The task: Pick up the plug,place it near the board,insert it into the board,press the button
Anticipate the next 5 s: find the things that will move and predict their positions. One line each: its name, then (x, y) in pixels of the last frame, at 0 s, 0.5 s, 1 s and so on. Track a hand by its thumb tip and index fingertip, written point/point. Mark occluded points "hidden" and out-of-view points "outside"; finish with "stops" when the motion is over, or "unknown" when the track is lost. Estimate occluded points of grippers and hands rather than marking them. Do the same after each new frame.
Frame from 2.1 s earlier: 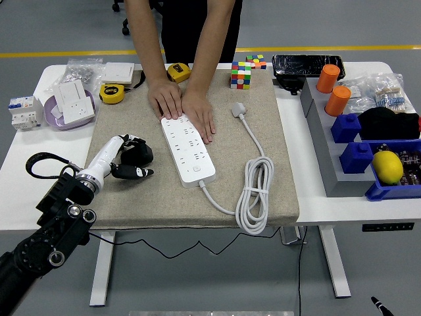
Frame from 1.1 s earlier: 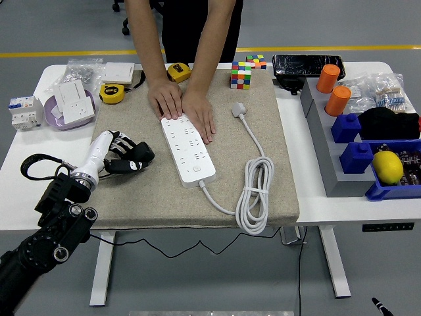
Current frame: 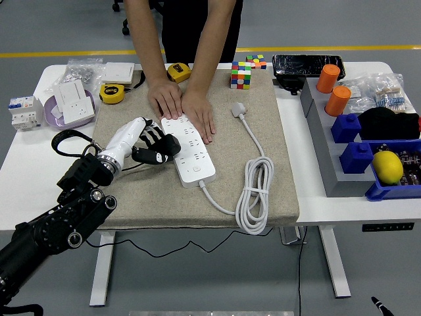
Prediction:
left robot hand: (172, 158)/(164, 137) (170, 157)/(162, 136) (170, 157)/(163, 136) (170, 158)/(163, 136) (171, 158)/(165, 134) (173, 158)/(168, 129) (174, 127)/(159, 102) (147, 112)/(139, 100) (153, 131)/(149, 121) (180, 143)/(171, 130) (199, 148)/(186, 133)

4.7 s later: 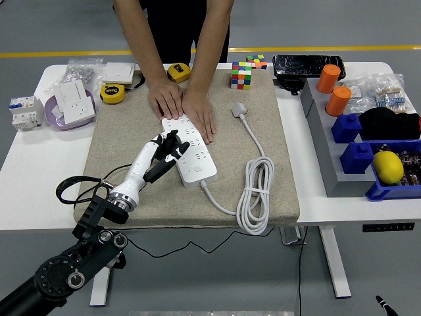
left robot hand: (188, 144)/(177, 131) (207, 151)/(193, 134) (213, 156)/(197, 136) (216, 168)/(202, 139) (206, 180)/(202, 150) (190, 186)/(199, 164) (190, 189)/(200, 167) (191, 179)/(201, 157) (193, 135)/(195, 116) (189, 109)/(178, 92) (187, 123)/(170, 102)

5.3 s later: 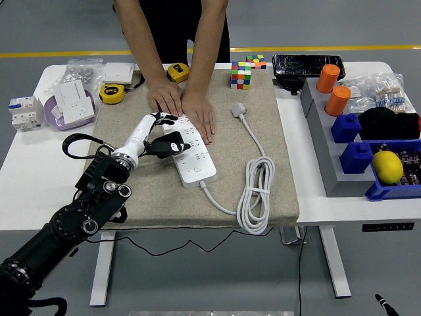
black power adapter plug: (169, 145) (169, 145) (168, 144) (156, 129) (141, 128) (135, 136) (126, 147) (122, 148) stops
left robot hand: (189, 146)/(177, 118) (178, 154)/(171, 131) (179, 152)/(170, 131) (167, 136)/(153, 119) (152, 133)/(137, 120) (146, 139)/(130, 124) (136, 147)/(121, 127) (112, 92)/(92, 80) (0, 113)/(16, 77) (0, 146)/(1, 108) (0, 146)/(6, 108)
human hand on the left: (180, 97)/(180, 115) (180, 97)/(180, 115) (180, 97)/(180, 115) (180, 97)/(180, 115) (180, 97)/(180, 115) (180, 97)/(180, 115) (180, 97)/(180, 115) (180, 97)/(180, 115) (180, 97)/(180, 115) (175, 78)/(175, 92) (153, 5)/(150, 11)
human hand on the right: (185, 114)/(207, 143) (185, 114)/(207, 143) (185, 114)/(207, 143) (185, 114)/(206, 143) (185, 114)/(206, 143) (185, 114)/(206, 143) (185, 114)/(206, 143) (185, 114)/(206, 143) (187, 99)/(207, 126) (192, 40)/(211, 59) outside

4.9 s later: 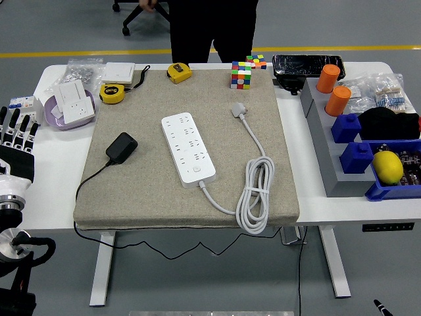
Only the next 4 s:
left robot hand: (0, 146)/(5, 108) (0, 146)/(9, 108) (0, 148)/(11, 110) (0, 149)/(12, 110) (0, 149)/(13, 110) (0, 147)/(12, 108) (0, 147)/(11, 107) (0, 146)/(14, 107) (0, 147)/(19, 108)

